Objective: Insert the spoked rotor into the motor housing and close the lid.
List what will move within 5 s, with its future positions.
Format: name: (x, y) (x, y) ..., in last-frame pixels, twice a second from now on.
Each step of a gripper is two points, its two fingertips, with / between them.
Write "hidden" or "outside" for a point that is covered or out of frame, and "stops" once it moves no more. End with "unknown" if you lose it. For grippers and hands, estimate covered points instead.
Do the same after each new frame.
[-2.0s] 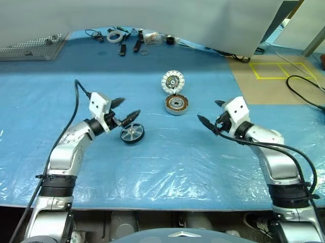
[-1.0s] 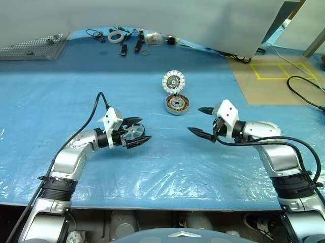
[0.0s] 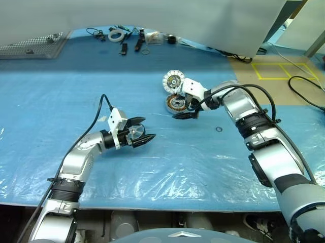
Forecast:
motor housing with copper coils: (177, 104) (177, 104) (177, 104) (177, 106) (178, 118) (178, 137) (177, 149) stops
round white lid with circuit board: (174, 82) (174, 81) (174, 81) (173, 83) (172, 93) (171, 111) (169, 121) (167, 122) (164, 120) stops
left gripper: (146, 118)/(156, 135) (150, 123)/(161, 139) (151, 125)/(162, 141) (152, 124)/(163, 140) (152, 125)/(163, 141) (153, 128)/(163, 145) (155, 131)/(164, 149) (155, 134)/(164, 152) (155, 133)/(164, 151) (156, 130)/(164, 148) (154, 128)/(161, 148)
right gripper: (176, 98)/(172, 117) (176, 101)/(172, 117) (176, 103)/(173, 117) (176, 107)/(175, 117) (177, 119)/(177, 129) (179, 138)/(179, 149) (178, 150)/(179, 161) (177, 150)/(176, 161) (174, 150)/(171, 162) (159, 131)/(159, 146) (194, 120)/(187, 130)

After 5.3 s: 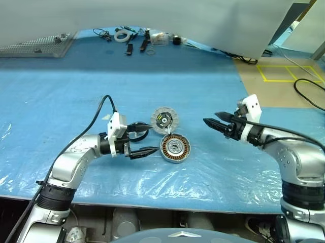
small metal ring washer: hidden hidden (221, 130) (220, 130) (220, 130) (213, 123) (191, 131) (176, 144) (174, 147) stops
left gripper: (153, 127)/(159, 148) (152, 126)/(159, 146) (152, 128)/(160, 148) (153, 129)/(161, 149) (154, 129)/(161, 149) (154, 131)/(160, 152) (152, 134)/(157, 156) (151, 137)/(156, 160) stops
right gripper: (215, 113)/(203, 119) (224, 120)/(210, 124) (228, 126)/(213, 129) (226, 129)/(214, 131) (223, 129)/(216, 131) (214, 121)/(210, 124) (191, 128)/(189, 134) (177, 141)/(176, 147) (174, 143)/(174, 149) stops

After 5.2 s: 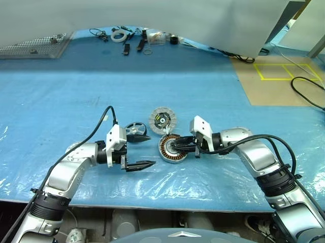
right gripper: (173, 142)/(172, 148) (172, 142)/(171, 150) (172, 141)/(171, 152) (173, 138)/(171, 146) (171, 142)/(170, 145) (169, 141)/(169, 144) (168, 141)/(168, 144) (169, 140)/(168, 142) (171, 133)/(171, 135) (179, 126)/(179, 129) (176, 135)/(176, 137)

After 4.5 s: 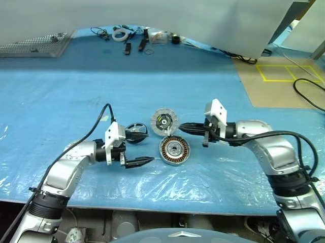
left gripper: (149, 135)/(155, 158) (148, 136)/(154, 159) (148, 136)/(154, 159) (149, 137)/(155, 160) (149, 137)/(155, 160) (149, 136)/(155, 159) (149, 135)/(155, 158) (149, 135)/(155, 158) (144, 131)/(150, 152) (136, 120)/(140, 140) (127, 109)/(131, 127)
right gripper: (179, 126)/(179, 129) (176, 135)/(176, 137) (173, 138)/(173, 140) (172, 143)/(172, 145) (171, 145)/(171, 147) (171, 144)/(171, 147) (172, 145)/(172, 147) (177, 138)/(177, 140) (185, 127)/(185, 130) (186, 128)/(186, 131) (188, 130)/(187, 132)

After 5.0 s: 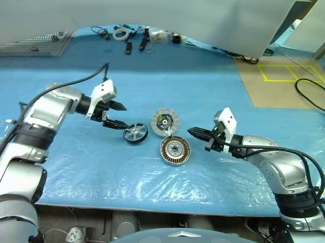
left gripper: (127, 109)/(131, 127) (135, 116)/(130, 134) (138, 118)/(132, 136) (139, 121)/(132, 139) (140, 119)/(133, 137) (141, 115)/(132, 134) (144, 120)/(134, 137) (145, 115)/(136, 132) (143, 118)/(132, 135) stops
right gripper: (188, 130)/(187, 132) (189, 141)/(189, 144) (176, 141)/(176, 143) (171, 143)/(171, 145) (168, 141)/(168, 143) (169, 142)/(169, 144) (170, 146)/(170, 148) (171, 147)/(171, 149) stops

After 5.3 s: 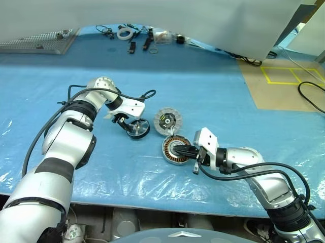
spoked rotor with black rim: (138, 129) (138, 129) (138, 129) (144, 129) (154, 129) (163, 134) (169, 140) (174, 143) stops
left gripper: (140, 120)/(133, 132) (140, 122)/(134, 132) (140, 125)/(135, 131) (145, 124)/(141, 133) (153, 124)/(151, 133) (161, 127)/(159, 137) (168, 133)/(166, 143) (172, 136)/(170, 146) (174, 138)/(172, 147) stops
right gripper: (173, 147)/(173, 149) (173, 147)/(173, 149) (174, 147)/(174, 149) (181, 148)/(181, 150) (193, 149)/(193, 151) (199, 150)/(199, 153) (196, 150)/(196, 152) (190, 147)/(190, 149) (206, 155)/(206, 157) (217, 158)/(217, 160) (216, 154)/(216, 156)

